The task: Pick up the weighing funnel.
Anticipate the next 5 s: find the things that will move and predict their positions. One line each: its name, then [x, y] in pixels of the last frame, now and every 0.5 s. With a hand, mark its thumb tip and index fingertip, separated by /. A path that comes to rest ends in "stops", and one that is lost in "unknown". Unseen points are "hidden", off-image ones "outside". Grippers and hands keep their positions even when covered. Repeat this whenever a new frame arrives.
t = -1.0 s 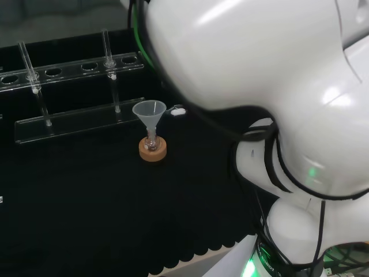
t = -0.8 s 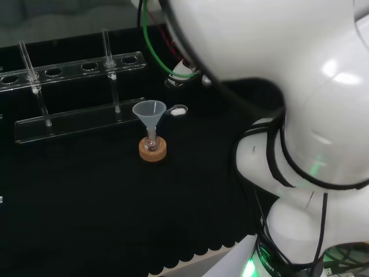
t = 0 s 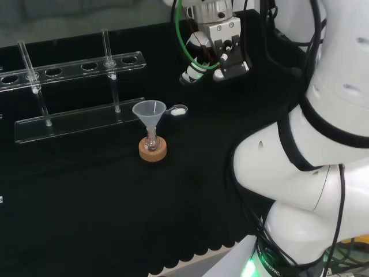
white and black robot hand: [182, 81]/[217, 79] [185, 86]/[218, 83] [182, 92]/[213, 89] [177, 105]/[206, 101] [178, 111]/[206, 107] [178, 114]/[205, 110] [178, 117]/[205, 113] [178, 118]/[205, 114] stops

